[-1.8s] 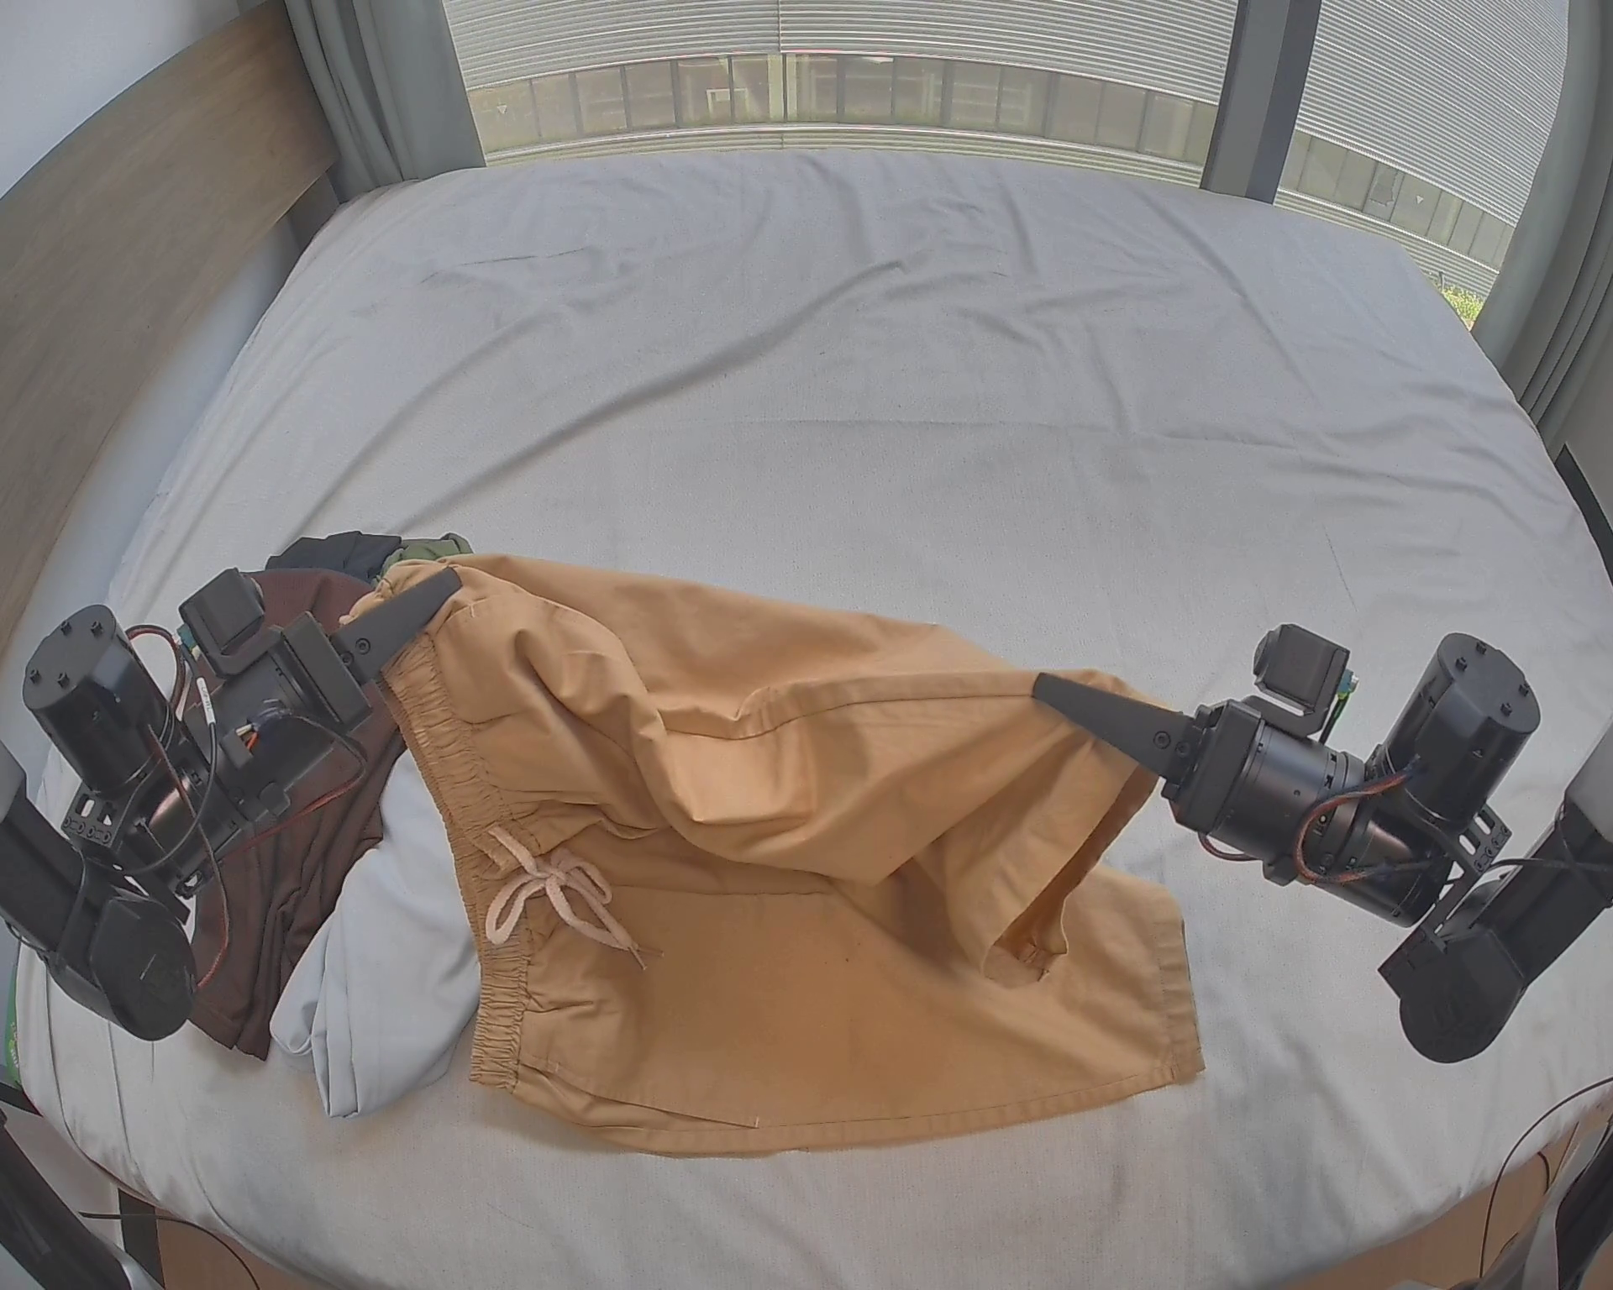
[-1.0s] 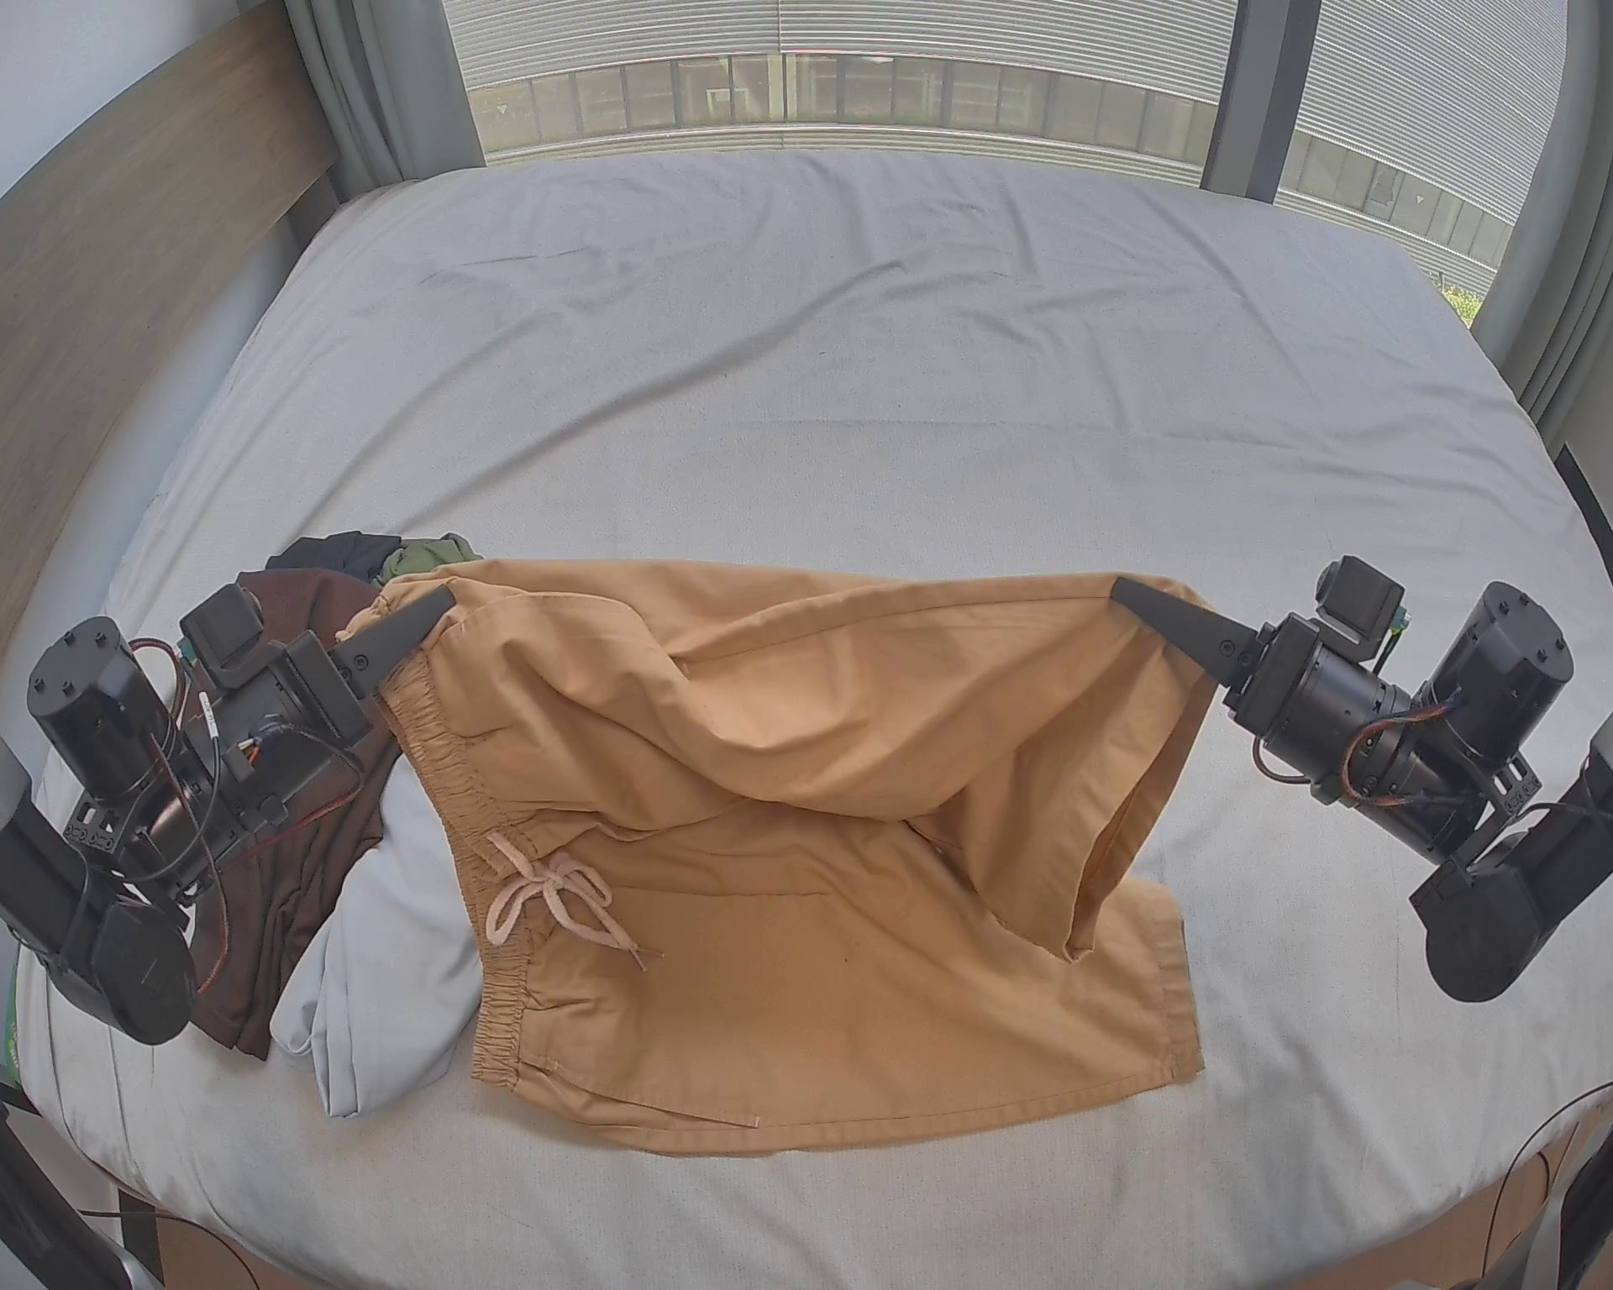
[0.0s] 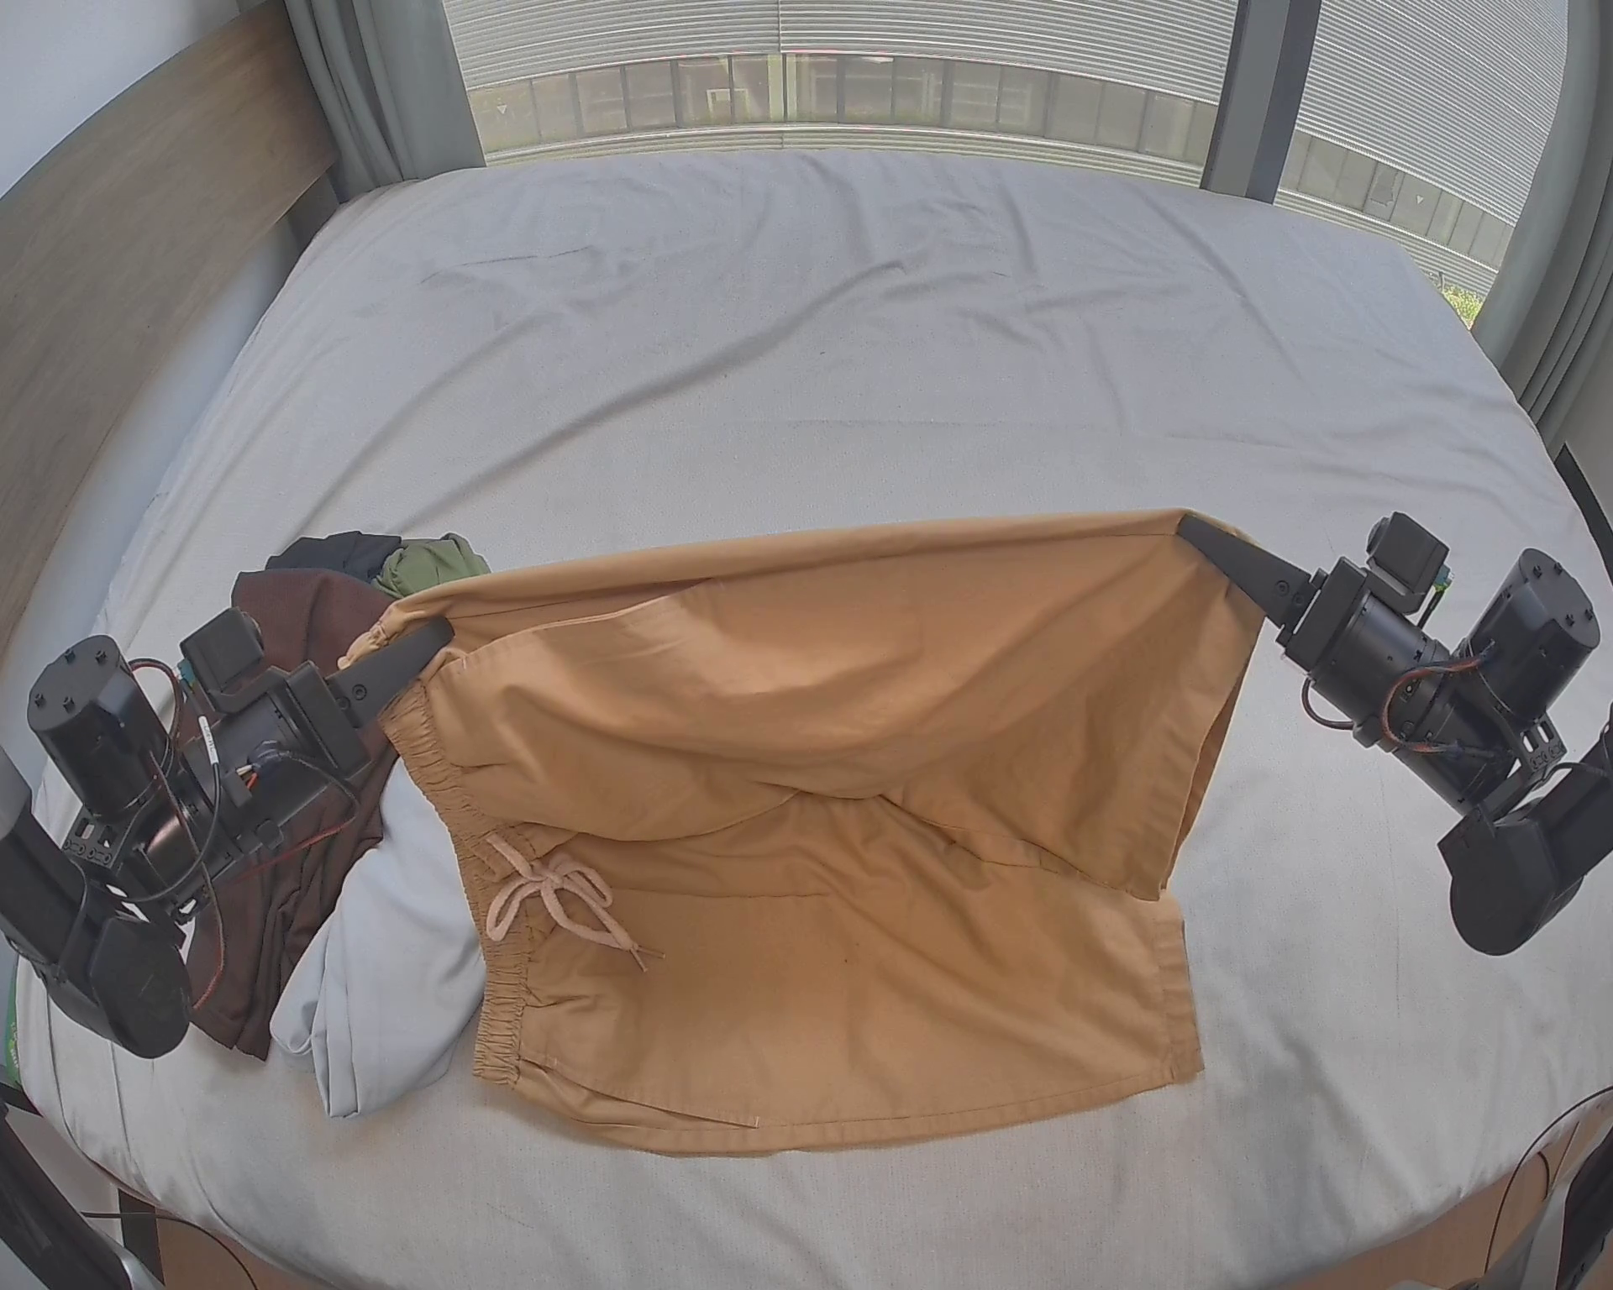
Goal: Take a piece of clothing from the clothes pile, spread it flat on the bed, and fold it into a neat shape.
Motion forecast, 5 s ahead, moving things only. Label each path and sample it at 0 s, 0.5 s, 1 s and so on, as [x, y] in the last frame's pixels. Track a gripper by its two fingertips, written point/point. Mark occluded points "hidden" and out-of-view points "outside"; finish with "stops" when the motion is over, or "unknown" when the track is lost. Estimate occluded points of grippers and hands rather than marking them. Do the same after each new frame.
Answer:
tan drawstring shorts: [814, 819] [816, 816] [817, 814] [819, 816] [814, 799] [800, 806] [796, 805] [800, 799] [803, 792] [809, 787] [819, 788]
robot's left gripper: [436, 627]/[439, 626] [434, 628]/[437, 627] [434, 625]/[437, 624] [437, 631]/[440, 630] [442, 612]/[446, 611] [437, 593]/[440, 592] [442, 618]/[445, 616] [439, 616]/[442, 615] [442, 595]/[445, 593] [467, 563]/[471, 561] [505, 549]/[509, 547]
robot's right gripper: [1194, 515]/[1194, 517] [1199, 509]/[1199, 511] [1207, 506]/[1208, 507] [1208, 505]/[1209, 507] [1199, 481]/[1200, 483] [1190, 478]/[1191, 480] [1184, 502]/[1185, 504] [1187, 503]/[1188, 504] [1177, 468]/[1179, 470] [1159, 464]/[1161, 465] [1157, 468]/[1158, 469]

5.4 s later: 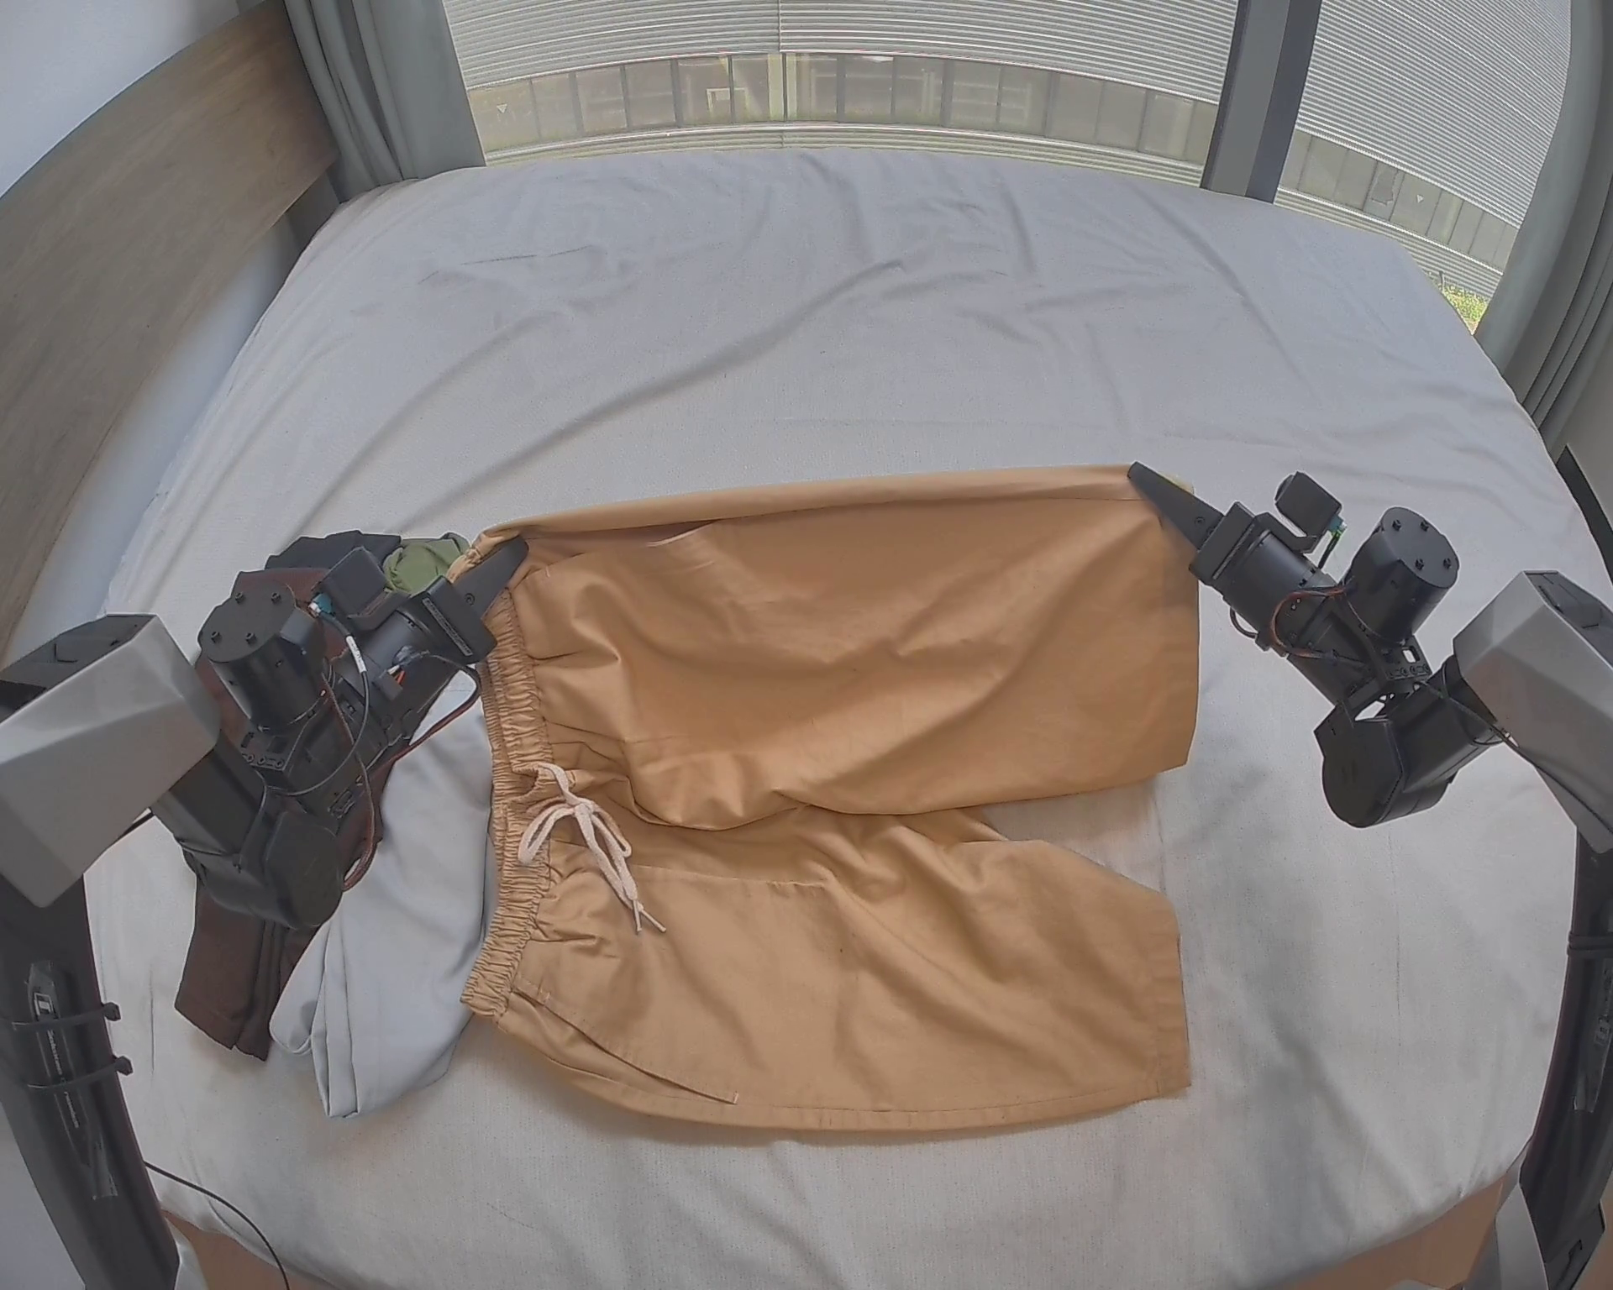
tan drawstring shorts: [817, 786] [817, 779] [801, 795] [790, 809] stops
robot's left gripper: [510, 546]/[514, 544] [509, 544]/[513, 542] [503, 533]/[512, 528] [471, 545]/[536, 508] [477, 609]/[543, 572] [452, 690]/[513, 659] [445, 754]/[511, 751] [486, 796]/[556, 802] [490, 804]/[560, 810] stops
robot's right gripper: [1144, 464]/[1146, 465] [1123, 444]/[1125, 445] [1116, 439]/[1118, 440] [1089, 401]/[1131, 433] [1077, 497]/[1124, 519] [1063, 570]/[1115, 586] [1047, 687]/[1114, 672] [1092, 821]/[1163, 800] [1107, 890]/[1180, 867] [1100, 932]/[1174, 911] [1073, 937]/[1138, 928]

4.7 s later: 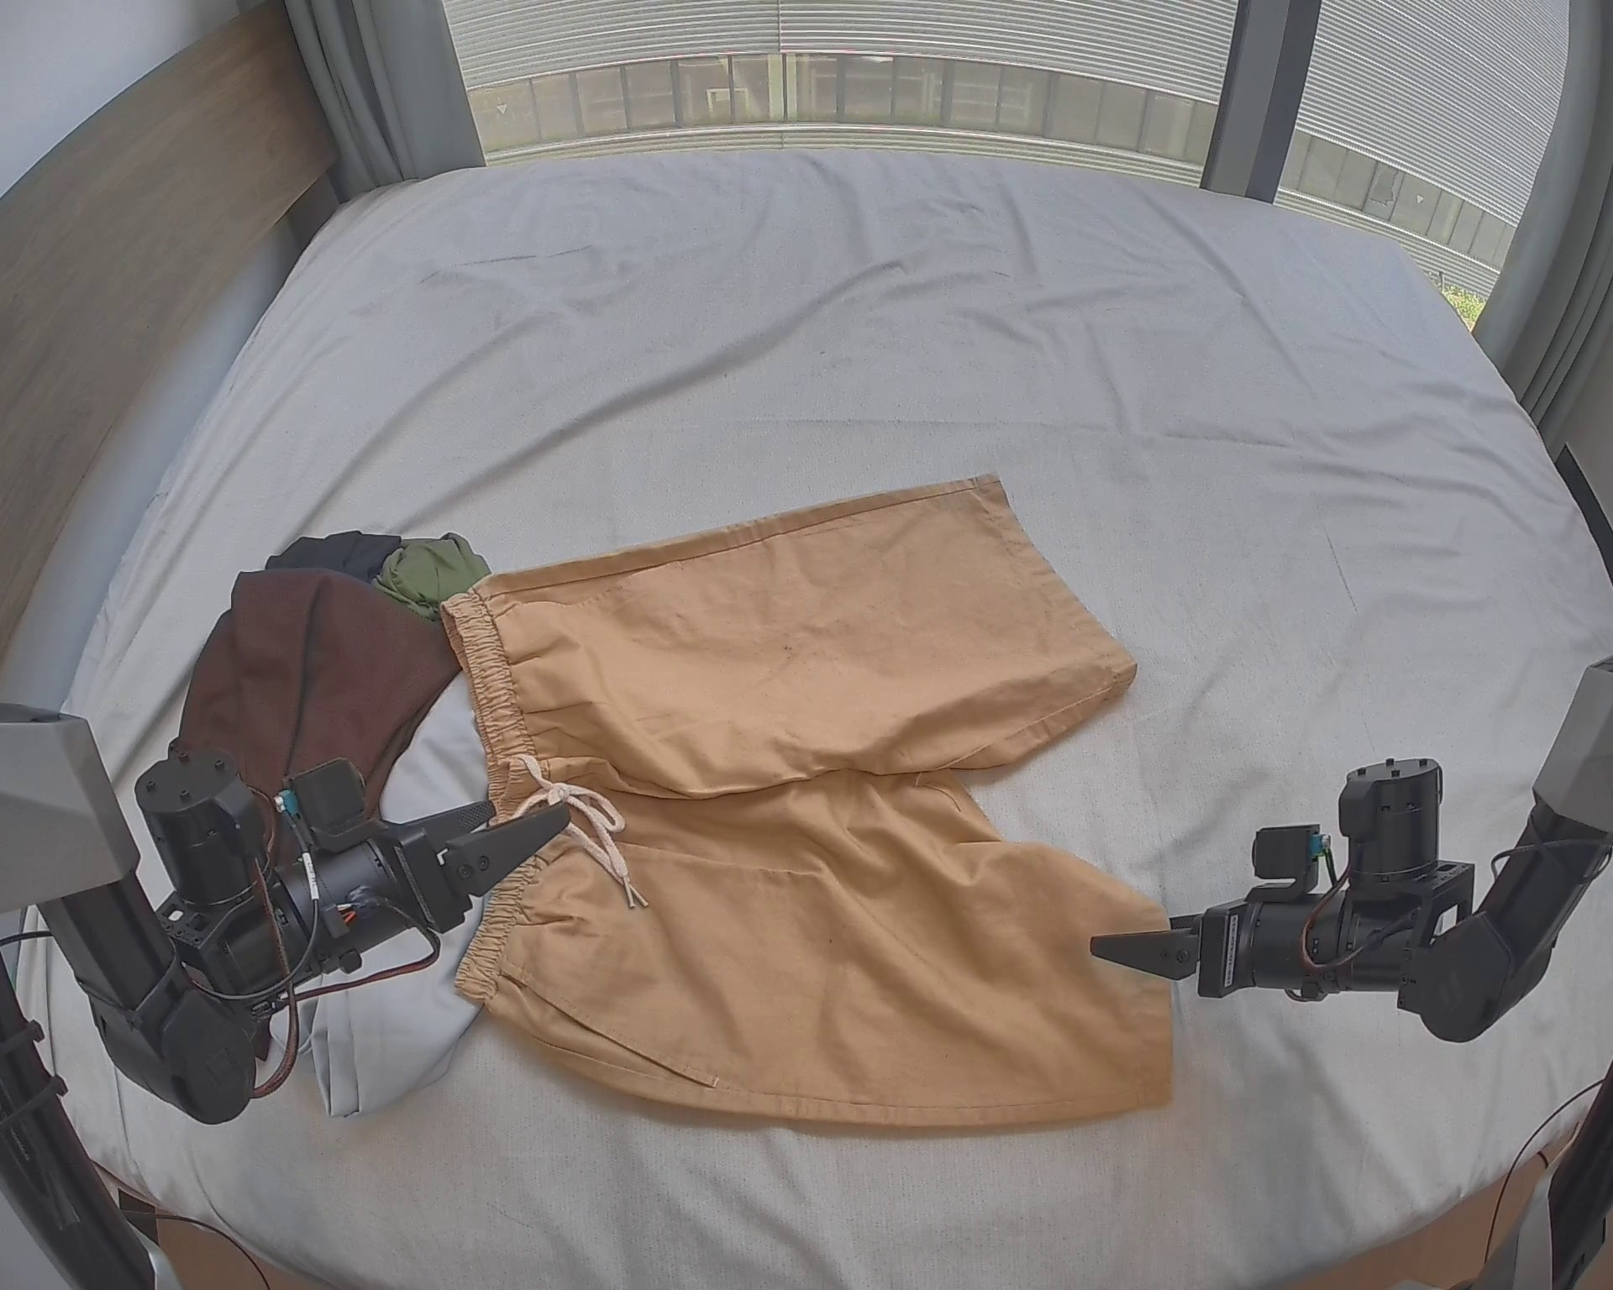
robot's right gripper: [1096, 936]/[1170, 916] [1071, 921]/[1130, 914] [1063, 850]/[1117, 846] [1048, 905]/[1106, 906] [1056, 814]/[1100, 836] [1085, 723]/[1116, 757] [1143, 682]/[1174, 717] [1125, 780]/[1166, 815] [1090, 810]/[1134, 837] [1108, 737]/[1138, 775] [1120, 748]/[1135, 766]

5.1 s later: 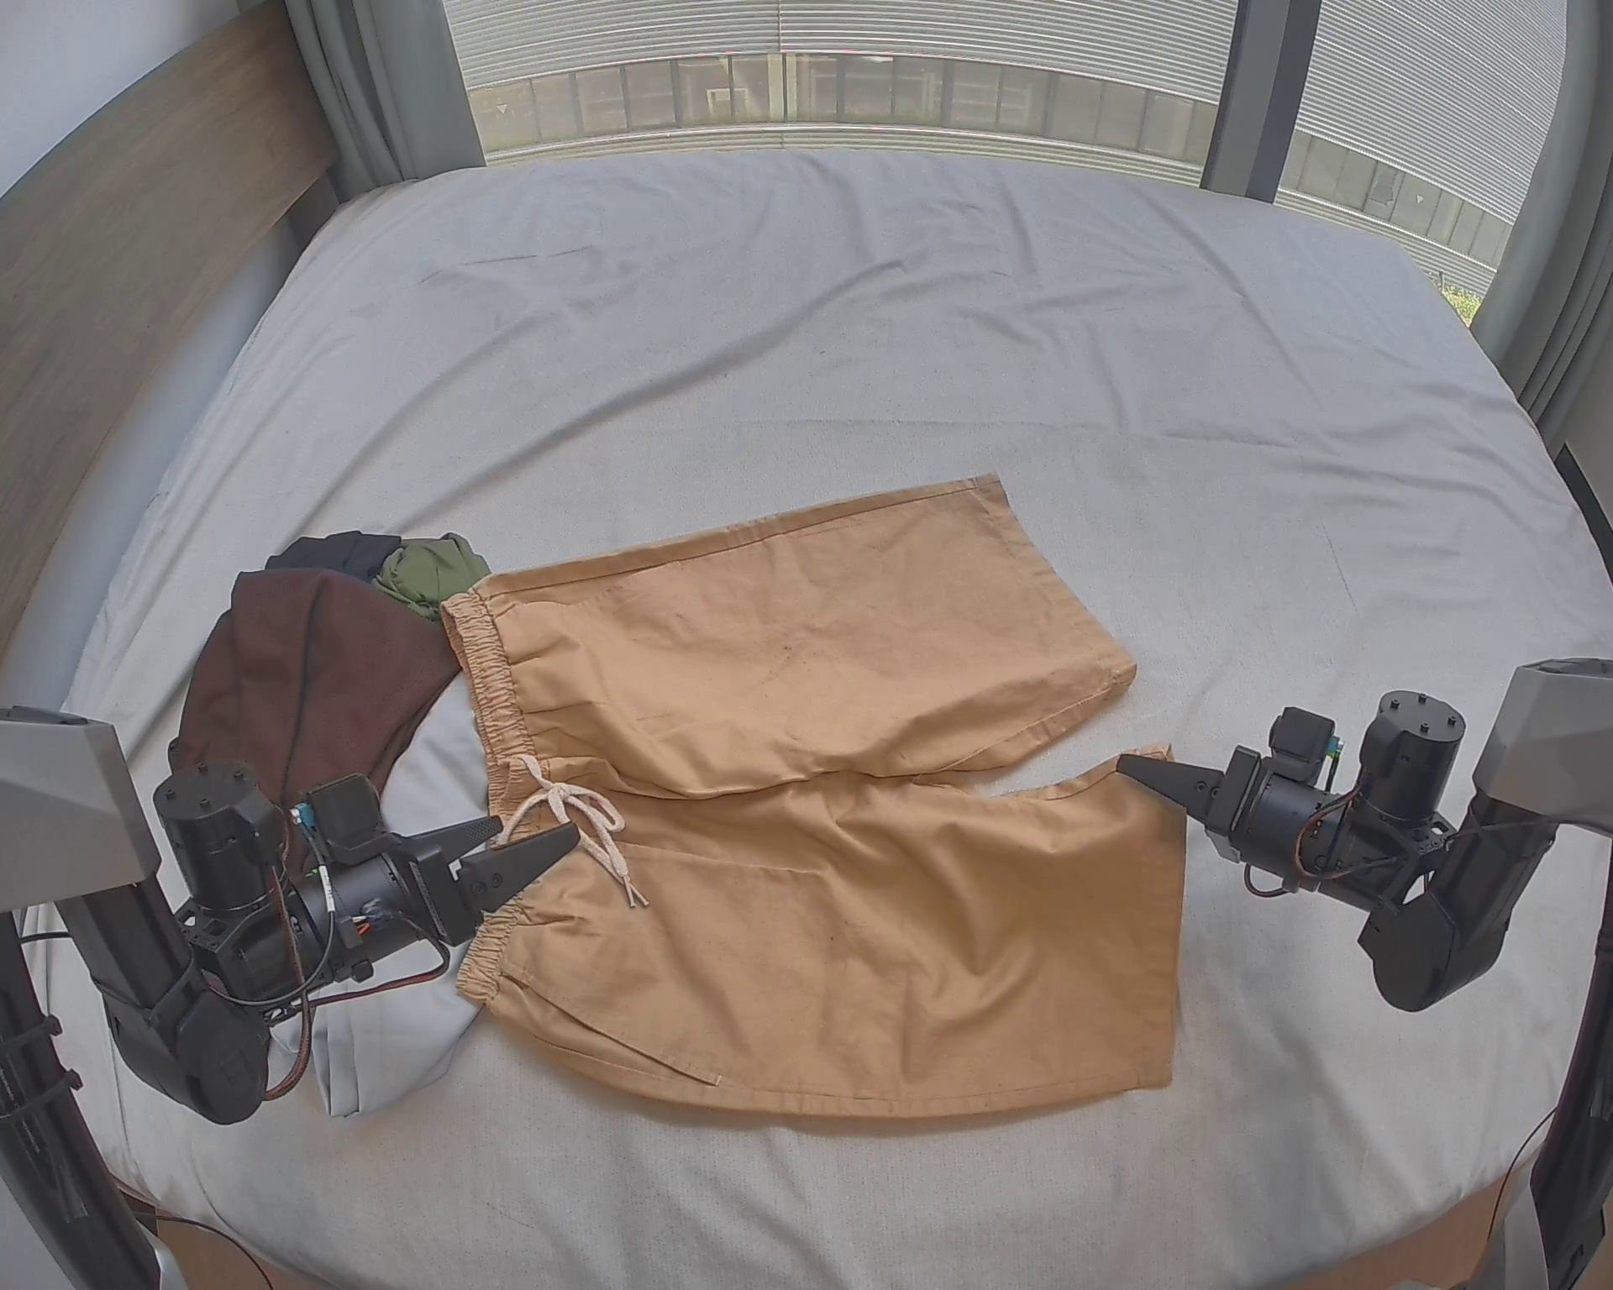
robot's left gripper: [498, 820]/[571, 831] [499, 820]/[572, 832] [496, 822]/[569, 832] [496, 827]/[568, 837] [494, 827]/[566, 837] [490, 841]/[563, 852] [482, 909]/[553, 918] [468, 970]/[540, 979] [481, 994]/[554, 1004] [505, 986]/[543, 990] [505, 969]/[510, 970]
robot's right gripper: [1125, 754]/[1129, 759] [1141, 712]/[1143, 714] [1155, 706]/[1156, 707] [1146, 704]/[1154, 711] [1112, 669]/[1157, 683] [1011, 767]/[1068, 742] [984, 816]/[1044, 777] stops

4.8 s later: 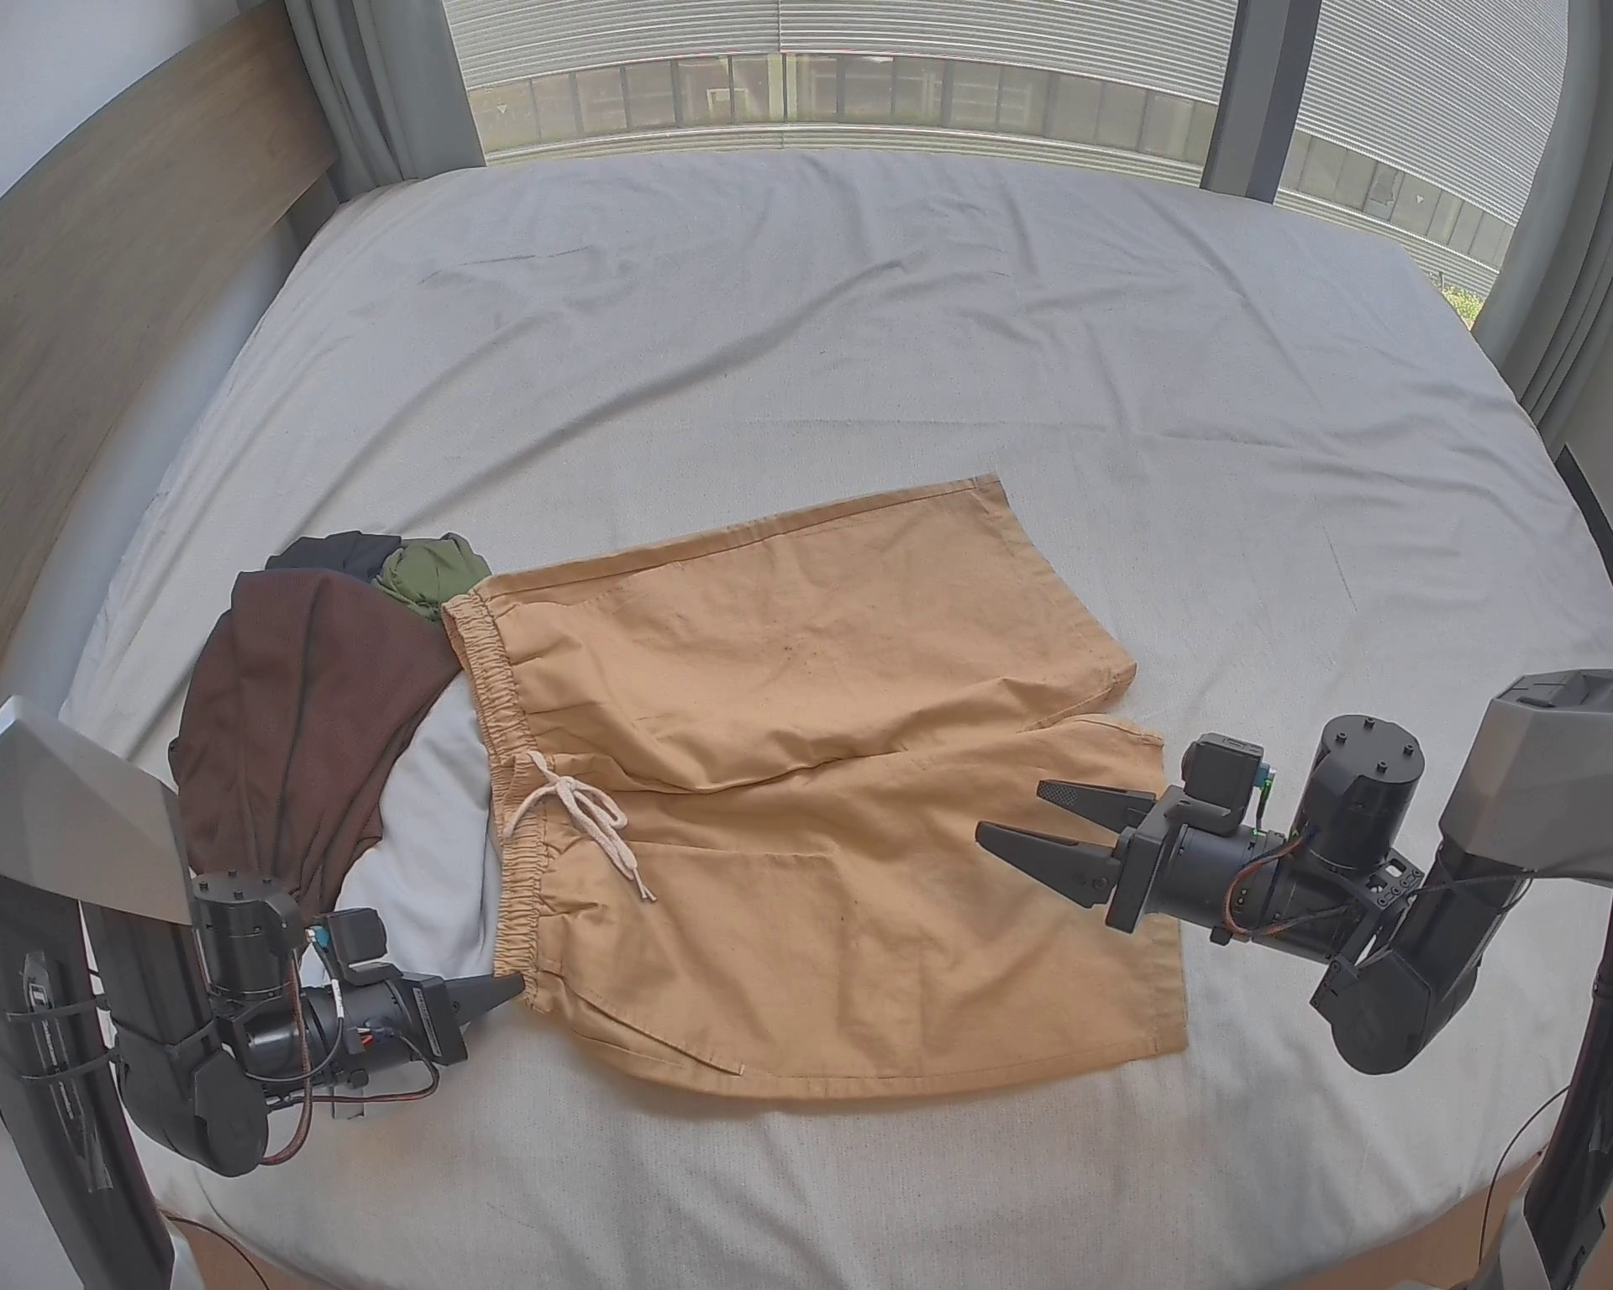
tan drawstring shorts: [824, 796] [822, 796] [822, 798] [822, 799] [822, 799] [822, 799] [822, 799] [821, 805] [817, 819] [814, 831] [814, 836]
robot's left gripper: [514, 981]/[519, 981] [500, 968]/[505, 969] [503, 982]/[508, 983] [506, 987]/[511, 988] [507, 988]/[512, 989] [507, 987]/[512, 988] [506, 985]/[511, 986] [498, 1003]/[503, 1003] [487, 1032]/[492, 1033] [478, 1066]/[482, 1068] [475, 1059]/[480, 1061]
robot's right gripper: [984, 821]/[1045, 780] [995, 839]/[1058, 795] [1077, 923]/[1144, 867] [1136, 1012]/[1203, 964] [1142, 1041]/[1209, 993] [1119, 1053]/[1187, 1005] [1147, 1027]/[1151, 1025] [1146, 1044]/[1150, 1041] [1152, 1062]/[1156, 1059] [1159, 1076]/[1163, 1072] [1163, 1077]/[1167, 1074]

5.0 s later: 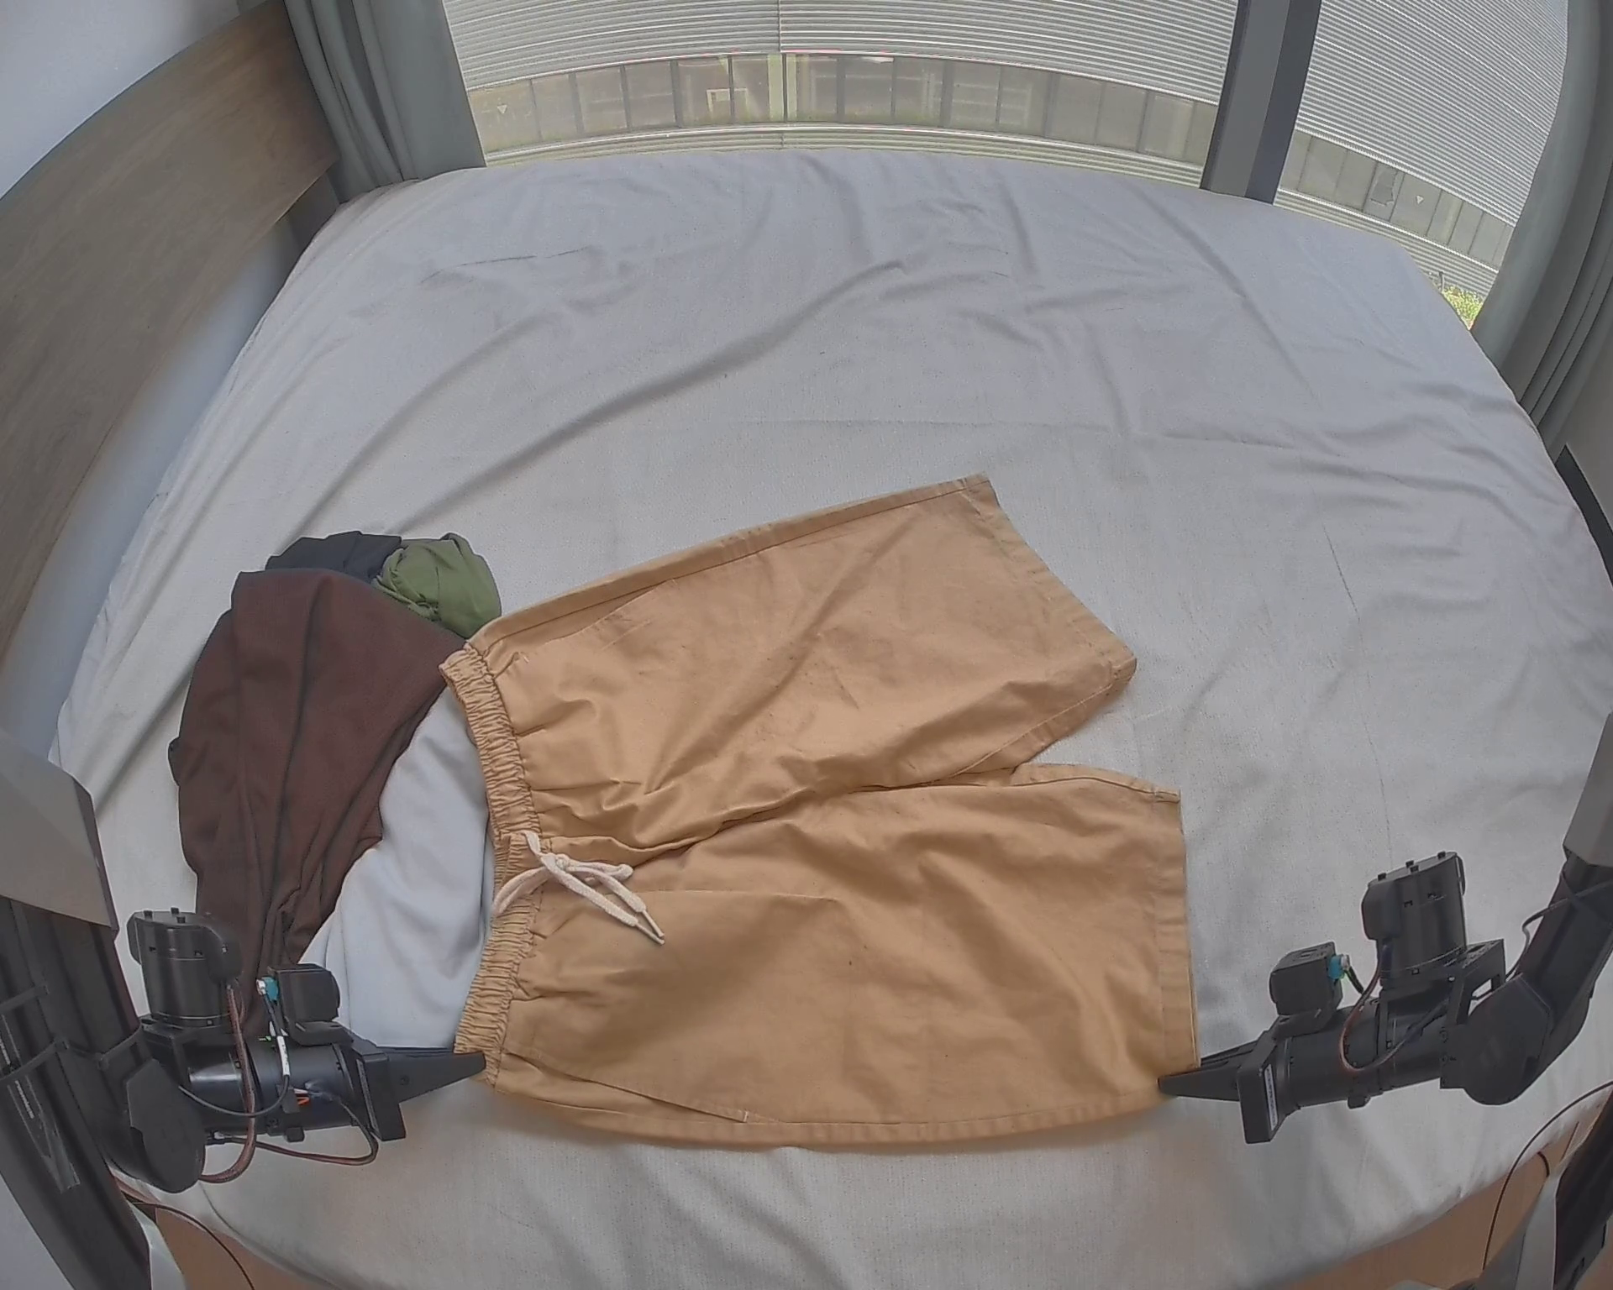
tan drawstring shorts: [814, 836] [804, 811] [809, 779] [814, 754] [817, 735] [822, 717] [831, 702] [833, 687] [830, 673] [824, 658] [814, 655]
robot's left gripper: [475, 1059]/[480, 1061] [479, 989]/[483, 991] [474, 909]/[478, 910] [463, 833]/[467, 832] [465, 777]/[468, 774] [465, 753]/[469, 750] [462, 725]/[465, 721] [463, 717]/[465, 713] [446, 685]/[449, 681] [445, 681]/[447, 677] [434, 680]/[437, 676]
robot's right gripper: [1163, 1077]/[1167, 1074] [1147, 945]/[1151, 942] [1140, 860]/[1143, 857] [1140, 798]/[1144, 796] [1139, 742]/[1143, 740] [1137, 716]/[1141, 715] [1125, 622]/[1129, 622] [1111, 542]/[1115, 542] [1087, 483]/[1091, 483] [1065, 447]/[1069, 448] [1034, 425]/[1038, 426]

